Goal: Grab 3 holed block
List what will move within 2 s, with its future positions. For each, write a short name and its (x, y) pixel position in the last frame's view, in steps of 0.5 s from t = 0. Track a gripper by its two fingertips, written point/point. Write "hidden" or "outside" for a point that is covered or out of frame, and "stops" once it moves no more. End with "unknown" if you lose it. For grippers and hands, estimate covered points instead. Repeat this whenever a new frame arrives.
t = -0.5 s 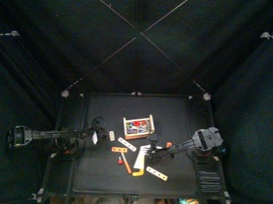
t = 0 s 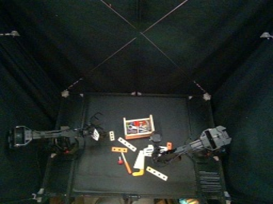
robot's left gripper: (107, 131)/(110, 136) (100, 131)/(107, 134) (105, 135)/(113, 138) (109, 133)/(117, 134) (108, 132)/(117, 133)
robot's right gripper: (145, 149)/(155, 148) (151, 146)/(160, 145) (154, 144)/(163, 142) stops

